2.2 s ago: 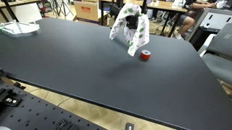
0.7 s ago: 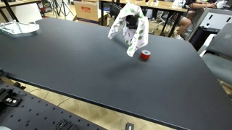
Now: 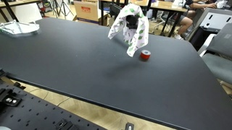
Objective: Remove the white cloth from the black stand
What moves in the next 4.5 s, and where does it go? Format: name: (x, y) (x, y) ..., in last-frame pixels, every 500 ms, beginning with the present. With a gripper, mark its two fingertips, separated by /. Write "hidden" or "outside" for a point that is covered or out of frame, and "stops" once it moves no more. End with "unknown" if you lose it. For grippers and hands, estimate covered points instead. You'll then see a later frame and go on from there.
white patterned cloth: (130, 29) (129, 31) (128, 29) (125, 22) (114, 10) (100, 10) (86, 29) (81, 40) stops
black robot gripper: (129, 4)/(131, 4) (130, 9)/(132, 9) (127, 4)/(129, 4) (125, 0)/(128, 0) outside (79, 1)/(82, 1) (79, 13)/(82, 13) (78, 22)/(81, 22) (73, 16)/(82, 18) (69, 10)/(83, 14)

